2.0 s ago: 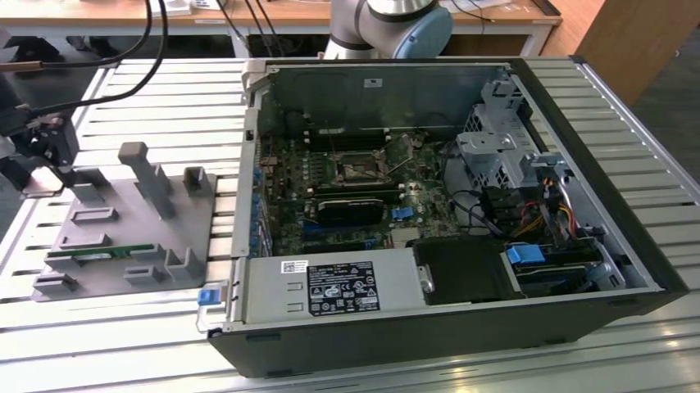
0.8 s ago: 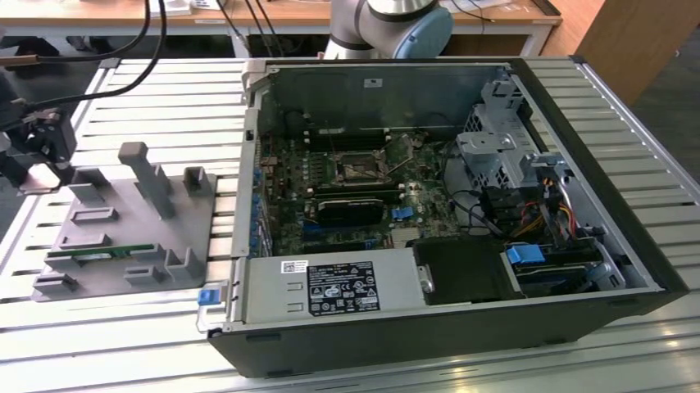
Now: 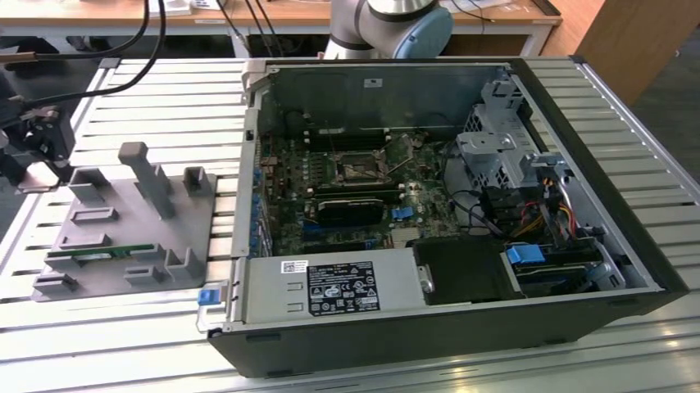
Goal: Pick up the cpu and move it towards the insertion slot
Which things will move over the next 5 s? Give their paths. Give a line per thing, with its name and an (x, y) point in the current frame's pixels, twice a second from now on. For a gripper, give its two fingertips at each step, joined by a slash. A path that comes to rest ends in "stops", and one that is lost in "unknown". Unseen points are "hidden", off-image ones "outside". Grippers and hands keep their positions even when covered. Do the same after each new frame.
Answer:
square silver cpu: (38, 176) (37, 174) (36, 172) (34, 170) (33, 169) (31, 167) (28, 165) (26, 163) (23, 161) (21, 158) (17, 155)
gripper: (69, 176)/(31, 178) (68, 174)/(30, 176) (67, 172)/(28, 175) (66, 171)/(27, 174) (64, 169)/(26, 172) (63, 168)/(24, 170) (62, 166)/(22, 168) (60, 164)/(20, 166) (57, 161)/(17, 163) (55, 158)/(14, 160) (53, 156)/(12, 158)

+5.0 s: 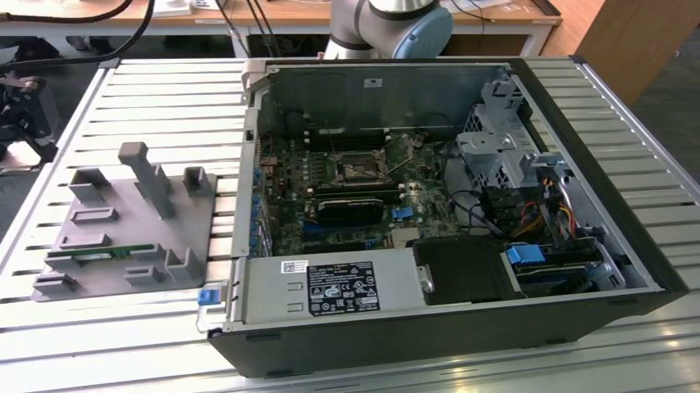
square silver cpu: (17, 155) (15, 153) (13, 151) (10, 148) (8, 145) (5, 141) (3, 138) (2, 135) (2, 131) (1, 128) (1, 124)
gripper: (53, 156)/(12, 158) (51, 153)/(10, 156) (50, 151)/(8, 153) (47, 148)/(6, 150) (45, 145)/(3, 147) (43, 142)/(0, 144) (40, 139)/outside (37, 136)/outside (34, 132)/outside (31, 128)/outside (28, 124)/outside

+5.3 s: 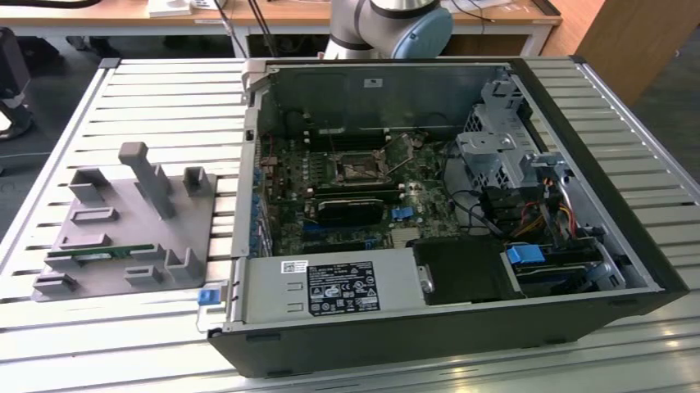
gripper: (26, 121)/outside (23, 117)/outside (20, 112)/outside (16, 108)/outside (13, 104)/outside (9, 98)/outside (6, 94)/outside (2, 90)/outside outside outside outside

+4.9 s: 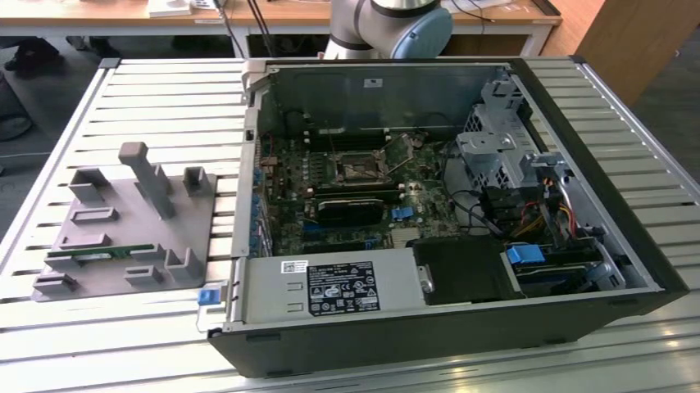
gripper: outside outside outside outside outside outside outside outside (2, 62)/outside (7, 61)/outside (11, 61)/outside

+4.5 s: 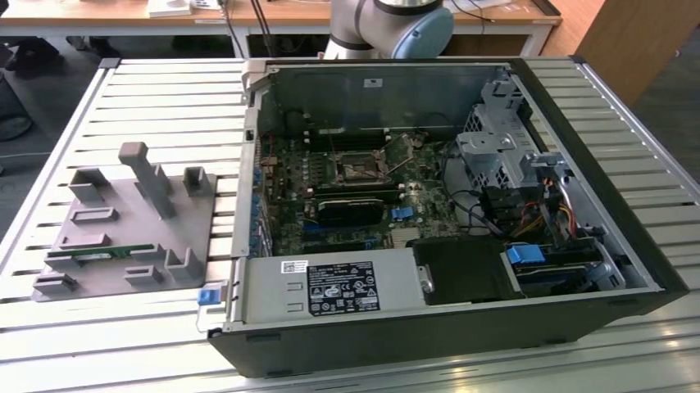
square silver cpu: hidden hidden hidden (0, 60) (1, 59) (1, 58) (1, 58) (4, 58) (6, 58) (11, 58) (16, 58)
gripper: (7, 61)/outside (11, 61)/outside (16, 61)/outside (21, 61)/outside (26, 61)/outside (31, 61)/outside (36, 61)/outside (40, 61)/outside (45, 61)/outside (50, 60)/outside (54, 60)/(3, 61)

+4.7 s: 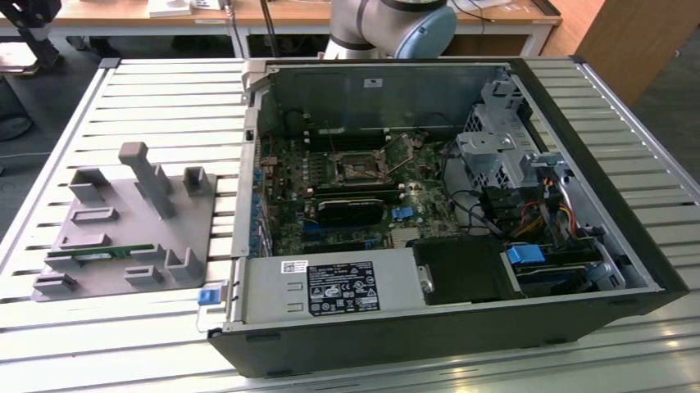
square silver cpu: (13, 58) (17, 58) (21, 57) (26, 57) (30, 57) (33, 57) (37, 57) (43, 56) (49, 56) (55, 56) (61, 56)
gripper: (52, 60)/outside (56, 60)/(5, 60) (61, 60)/(10, 60) (65, 60)/(13, 60) (68, 60)/(16, 60) (71, 60)/(19, 59) (74, 60)/(23, 59) (80, 59)/(29, 59) (86, 59)/(35, 59) (92, 59)/(41, 58) (98, 59)/(46, 58)

